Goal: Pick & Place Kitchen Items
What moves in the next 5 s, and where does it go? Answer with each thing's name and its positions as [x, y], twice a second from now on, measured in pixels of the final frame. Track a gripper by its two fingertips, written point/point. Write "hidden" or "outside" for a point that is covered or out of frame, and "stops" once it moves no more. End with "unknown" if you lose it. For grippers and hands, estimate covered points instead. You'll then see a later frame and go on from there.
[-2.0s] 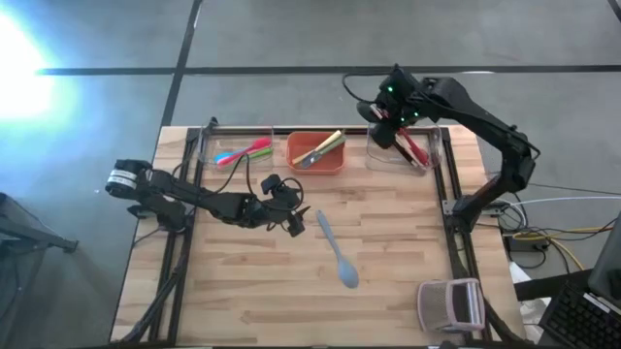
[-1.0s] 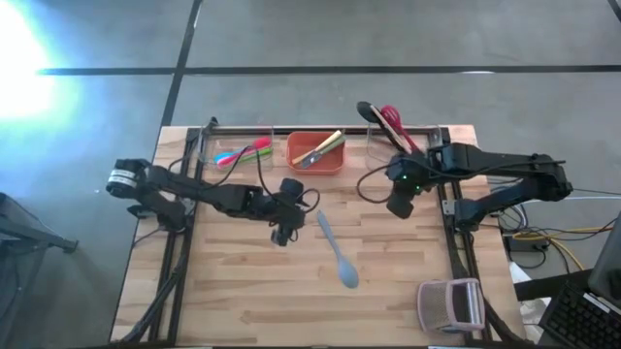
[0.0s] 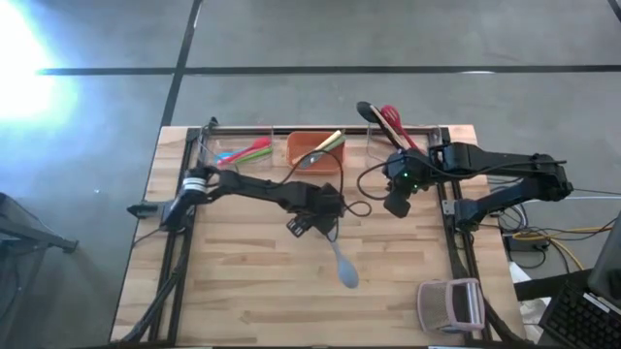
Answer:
gray serving spoon: [339, 254] [339, 254] [342, 252] [346, 251] [351, 255] [354, 255] [357, 251] stops
robot's left gripper: [322, 208]/[311, 219] [324, 213]/[313, 222] [320, 222]/[313, 227] [316, 227]/[313, 231] [318, 237]/[315, 241] [318, 237]/[318, 238] [327, 228]/[322, 236] [332, 229]/[322, 244] [330, 233]/[322, 249] [328, 235]/[324, 244] [327, 236]/[325, 241]
robot's right gripper: [387, 189]/[389, 186] [387, 189]/[389, 186] [387, 189]/[388, 186] [387, 189]/[388, 186] [392, 185]/[393, 183] [406, 172]/[407, 170] [400, 173]/[401, 171] stops

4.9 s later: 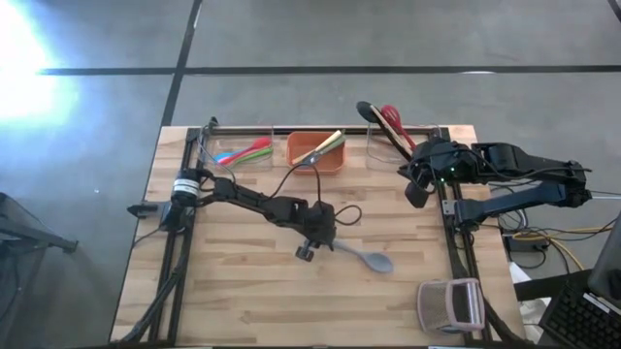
gray serving spoon: [358, 253] [361, 248] [364, 247] [363, 247] [363, 247] [363, 247] [363, 247] [363, 246] [364, 245] [363, 241] [367, 222]
robot's left gripper: [327, 236]/[325, 241] [328, 234]/[327, 239] [332, 235]/[332, 235] [333, 223]/[333, 223] [319, 207]/[319, 207] [298, 204]/[298, 205] stops
robot's right gripper: [399, 172]/[399, 170] [402, 171]/[403, 169] [413, 163]/[414, 161] [405, 173]/[406, 171] [385, 203]/[386, 201] [373, 231]/[374, 229] [367, 247]/[371, 237] [364, 253]/[368, 239] [366, 251]/[369, 243] [366, 247]/[366, 246] [363, 234]/[363, 232]

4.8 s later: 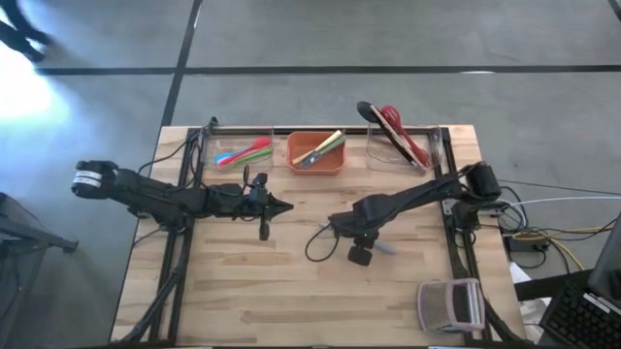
gray serving spoon: [363, 239] [372, 196] [381, 153] [396, 135] [399, 137] [402, 133] [406, 134] [403, 132] [400, 131] [397, 133] [393, 136]
robot's right gripper: [363, 244]/[364, 243] [369, 208]/[369, 206] [380, 161]/[381, 160] [393, 136]/[394, 135] [391, 134]/[392, 133] [397, 131]/[398, 131] [403, 131]/[405, 130] [401, 127]/[402, 127] [393, 131]/[395, 130] [392, 136]/[393, 135] [386, 142]/[387, 141]

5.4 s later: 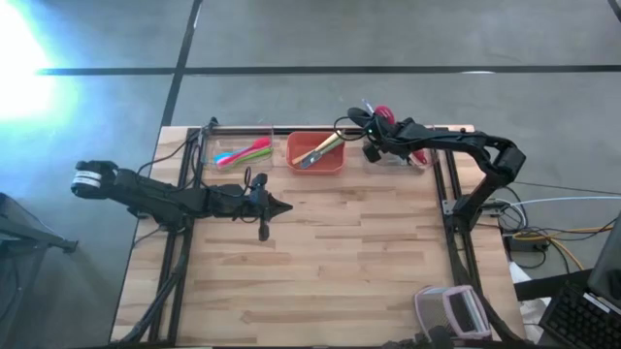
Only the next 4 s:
robot's left gripper: [293, 207]/[293, 207] [293, 207]/[293, 207] [293, 207]/[293, 208] [278, 211]/[278, 211] [249, 204]/[249, 204] stops
robot's right gripper: [386, 143]/[389, 141] [387, 136]/[393, 133] [376, 135]/[377, 134] [361, 192]/[361, 192] [393, 199]/[393, 199] [390, 209]/[390, 209] stops

